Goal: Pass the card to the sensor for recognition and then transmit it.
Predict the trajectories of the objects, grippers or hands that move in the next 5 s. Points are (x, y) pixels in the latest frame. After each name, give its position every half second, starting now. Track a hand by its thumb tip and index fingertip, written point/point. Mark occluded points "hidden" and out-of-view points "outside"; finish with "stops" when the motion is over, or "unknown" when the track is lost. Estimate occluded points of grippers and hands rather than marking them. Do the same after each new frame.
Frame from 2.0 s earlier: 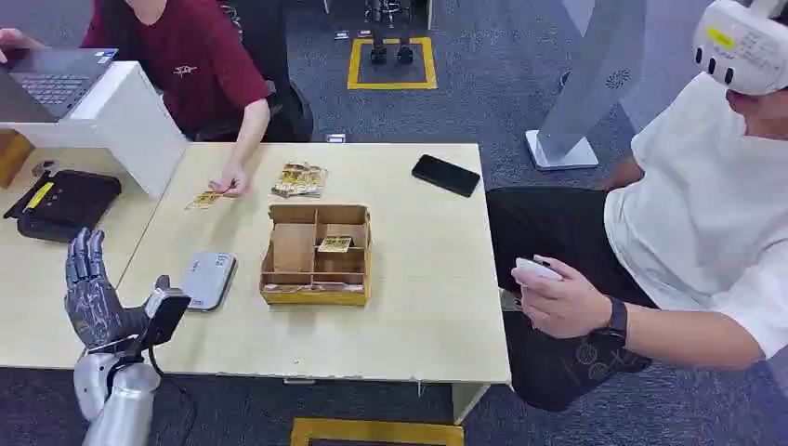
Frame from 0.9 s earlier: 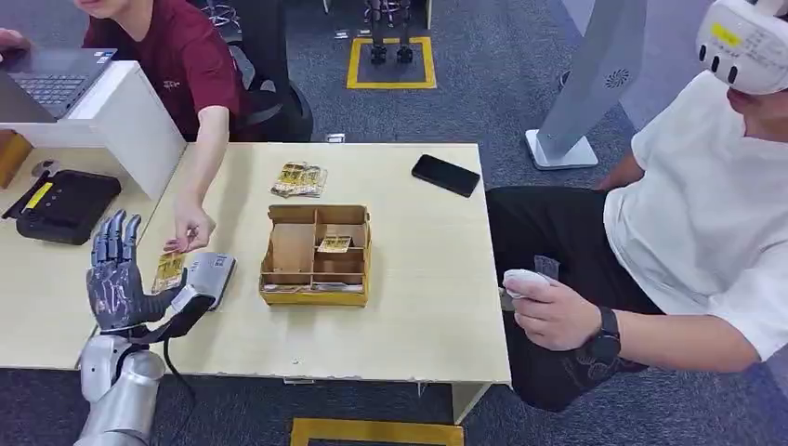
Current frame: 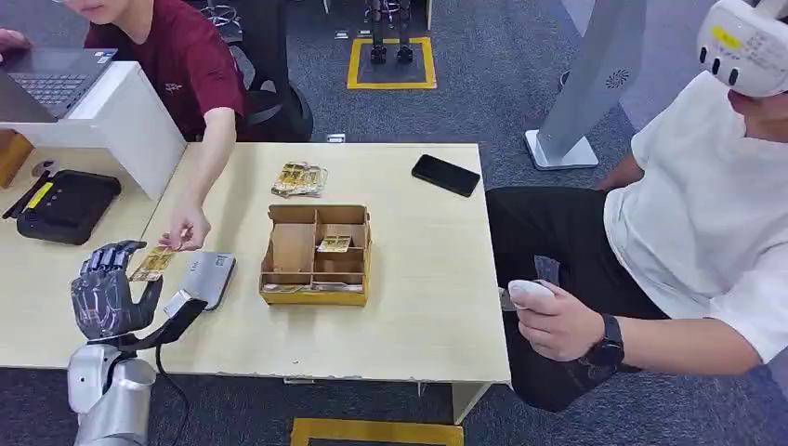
yellow printed card: (153, 262) (145, 260) (152, 263) (158, 269) (153, 273) (163, 281) (174, 284) (186, 268) (197, 256) (206, 250) (207, 251)
white VR controller: (534, 298) (536, 298) (529, 303) (519, 311) (518, 315) (522, 307) (524, 297) (522, 282) (514, 288) (515, 289) (531, 284)
robot hand: (158, 277)/(143, 244) (143, 265)/(140, 256) (148, 267)/(148, 258) (158, 273)/(158, 264) (153, 278)/(150, 265) (162, 286)/(159, 274) (169, 289)/(166, 278) (176, 272)/(168, 264) (193, 261)/(183, 253) (205, 255)/(195, 247) (205, 256)/(195, 249)
middle human hand: (174, 245)/(162, 243) (159, 251)/(161, 262) (198, 218)/(218, 232) (210, 216)/(225, 225) (201, 200)/(206, 206) (197, 195)/(203, 204) stops
human hand on the right: (537, 281)/(512, 297) (538, 281)/(512, 297) (536, 286)/(505, 301) (523, 296)/(492, 311) (518, 300)/(492, 316) (517, 290)/(493, 308) (517, 279)/(494, 299) (519, 269)/(490, 287) (510, 275)/(485, 295) (511, 275)/(486, 296) (528, 270)/(497, 291)

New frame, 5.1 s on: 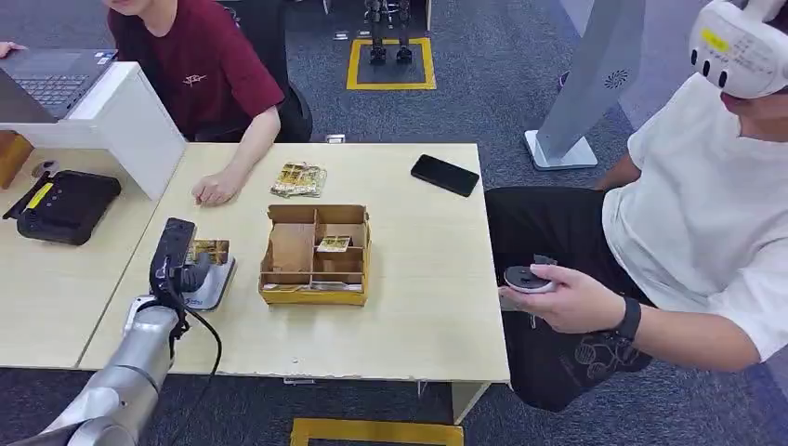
yellow printed card: (207, 251) (203, 248) (197, 259) (191, 270) (185, 281) (186, 283) (199, 275) (214, 268) (228, 264) (223, 234) (170, 198)
grey card reader: (207, 281) (207, 281) (206, 281) (205, 282) (204, 286) (204, 290) (208, 289) (203, 281) (188, 271) stops
white VR controller: (534, 283) (549, 280) (561, 274) (573, 267) (575, 264) (559, 270) (545, 277) (544, 275) (555, 246) (543, 227) (502, 252)
robot hand: (204, 256)/(195, 249) (201, 253)/(191, 245) (194, 264)/(184, 256) (187, 275)/(177, 267) (180, 286)/(170, 277) (181, 287)/(172, 277) (198, 278)/(190, 268) (218, 271)/(211, 259) (228, 267)/(219, 254) (220, 239)/(207, 228) (170, 204)/(152, 194)
middle human hand: (195, 192)/(199, 202) (195, 192)/(199, 203) (189, 186)/(195, 197) (184, 180)/(190, 190) (174, 171)/(179, 181) (174, 171)/(180, 183) (175, 175)/(182, 185) (177, 177)/(183, 186) (180, 182)/(185, 193) (186, 191)/(192, 201) (168, 179)/(185, 197)
human hand on the right: (532, 269)/(500, 290) (548, 265)/(517, 286) (560, 259)/(529, 278) (572, 254)/(541, 270) (573, 249)/(542, 266) (555, 253)/(529, 273) (539, 259)/(517, 280) (540, 257)/(515, 277) (552, 228)/(522, 245) (536, 206)/(508, 225) (489, 232)/(469, 255)

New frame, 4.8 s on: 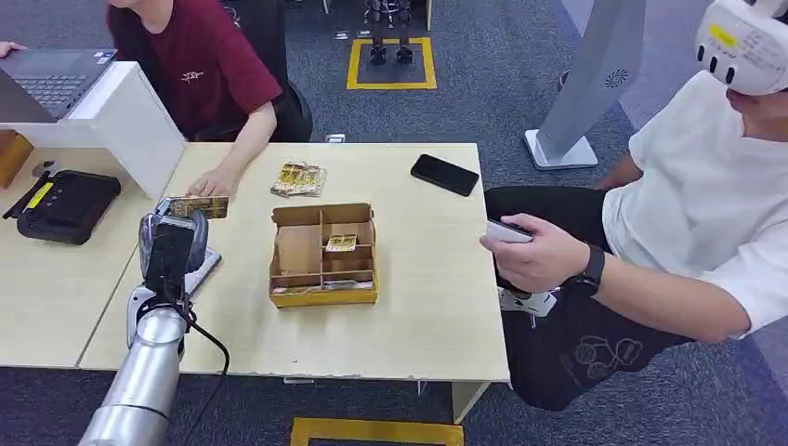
yellow printed card: (198, 207) (127, 185) (96, 195) (176, 197) hidden hidden hidden hidden hidden (203, 153) (203, 153)
white VR controller: (515, 240) (483, 269) (491, 262) (596, 218) (678, 203) (674, 220) (633, 232) (600, 240) (576, 247) (567, 247) (561, 242)
robot hand: (198, 213)/(185, 203) (127, 190)/(102, 180) (103, 201)/(80, 189) (139, 200)/(65, 174) (202, 243)/(141, 181) (242, 340)/(217, 267) (275, 375)/(264, 311) (288, 356)/(276, 297) (291, 338)/(274, 278) (287, 331)/(266, 271) (286, 324)/(261, 264)
middle human hand: (187, 193)/(198, 201) (140, 156)/(165, 191) (122, 189)/(128, 195) (191, 191)/(199, 198) (185, 188)/(190, 195) (186, 154)/(190, 173) (195, 140)/(197, 156) (196, 139)/(198, 154) (191, 136)/(197, 155) (228, 167)/(261, 168) (275, 213)/(312, 198)
human hand on the right: (502, 219)/(480, 240) (468, 251)/(452, 276) (483, 241)/(459, 267) (604, 205)/(561, 209) (699, 194)/(645, 188) (694, 211)/(643, 206) (648, 223)/(605, 220) (613, 230)/(573, 232) (590, 235)/(551, 241) (579, 234)/(542, 242) (571, 229)/(535, 237)

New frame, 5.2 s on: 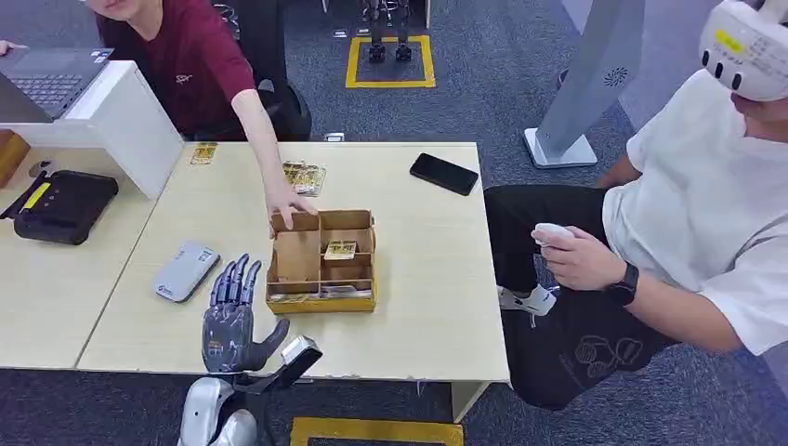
white VR controller: (559, 240) (558, 242) (561, 244) (563, 245) (564, 246) (585, 229) (595, 222) (613, 223) (634, 225) (655, 226) (649, 225)
robot hand: (286, 320)/(259, 261) (289, 320)/(260, 261) (288, 319)/(265, 271) (274, 308)/(269, 299) (268, 306)/(264, 297) (259, 304)/(258, 295) (216, 276)/(215, 266) (225, 292)/(217, 265) (249, 319)/(232, 272) (273, 346)/(247, 279) (282, 352)/(268, 286)
middle human hand: (289, 228)/(316, 213) (288, 233)/(315, 220) (288, 235)/(314, 221) (282, 232)/(314, 218) (255, 227)/(315, 208) (234, 199)/(258, 202) (229, 194)/(246, 203) (230, 200)/(247, 210) (231, 207)/(247, 218) (231, 213)/(247, 226) (232, 214)/(246, 228)
human hand on the right: (568, 227)/(532, 235) (567, 228)/(533, 238) (570, 231)/(538, 242) (570, 232)/(540, 243) (571, 234)/(540, 244) (599, 218)/(561, 226) (612, 214)/(570, 221) (630, 214)/(587, 218) (648, 214)/(608, 215) (667, 214)/(628, 212) (661, 213)/(621, 212)

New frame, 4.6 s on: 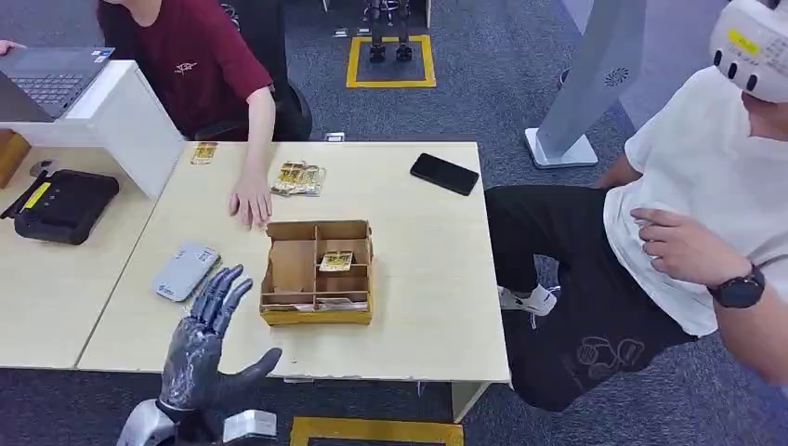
white VR controller: (659, 227) (646, 225) (634, 223) (623, 223) (615, 226) (609, 231) (604, 236) (603, 238) (607, 236) (614, 234) (614, 233)
robot hand: (278, 351)/(250, 281) (284, 352)/(272, 288) (289, 353)/(294, 294) (293, 352)/(311, 297) (294, 343)/(308, 286) (297, 339)/(309, 282) (294, 330)/(303, 270) (292, 322)/(298, 260) (289, 316)/(295, 272) (282, 309)/(289, 294) (284, 312)/(293, 302)
human hand on the right: (671, 214)/(632, 212) (658, 212)/(618, 211) (646, 210)/(605, 211) (634, 209)/(594, 212) (627, 215)/(588, 218) (621, 220)/(582, 224) (616, 225)/(577, 231) (616, 227)/(577, 235) (621, 227)/(583, 234) (628, 225)/(590, 232) (628, 224)/(590, 230)

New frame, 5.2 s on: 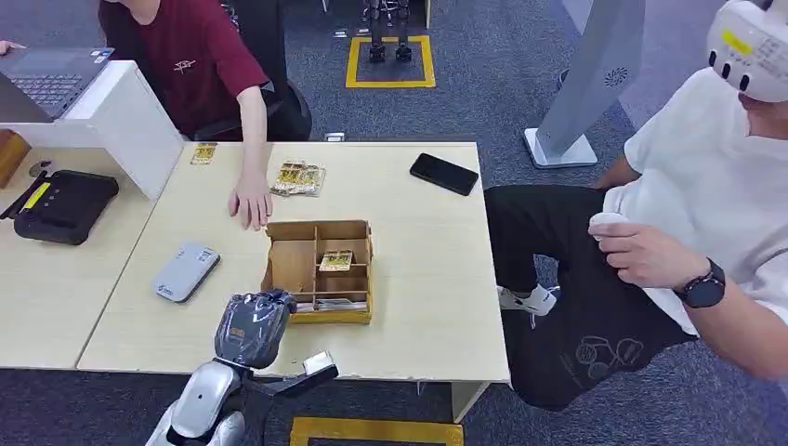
yellow printed card: (288, 307) (284, 304) (280, 303) (280, 303) (279, 303) (279, 305) (277, 305) (270, 292) (256, 264) (232, 238) (202, 215)
white VR controller: (614, 232) (622, 223) (607, 227) (598, 234) (591, 239) (593, 237) (604, 227) (608, 216) (584, 220) (571, 233) (564, 251)
robot hand: (284, 312)/(293, 302) (293, 317)/(299, 275) (298, 317)/(295, 253) (290, 323)/(292, 259) (283, 326)/(289, 267) (280, 315)/(286, 286) (277, 308)/(283, 295) (269, 295)/(275, 282) (254, 268)/(261, 255) (232, 245)/(233, 225) (205, 223)/(197, 193)
middle human hand: (232, 214)/(244, 228) (230, 214)/(245, 228) (232, 214)/(245, 228) (231, 214)/(245, 228) (230, 214)/(245, 228) (231, 214)/(244, 228) (234, 215)/(246, 226) (241, 218)/(255, 225) (251, 224)/(270, 227) (241, 220)/(258, 223) (218, 209)/(227, 216)
human hand on the right: (628, 223)/(589, 229) (637, 213)/(596, 214) (622, 217)/(581, 219) (612, 223)/(573, 229) (605, 228)/(567, 236) (608, 226)/(570, 235) (620, 217)/(581, 225) (627, 206)/(585, 213) (605, 209)/(561, 218) (589, 219)/(547, 232) (579, 234)/(540, 250)

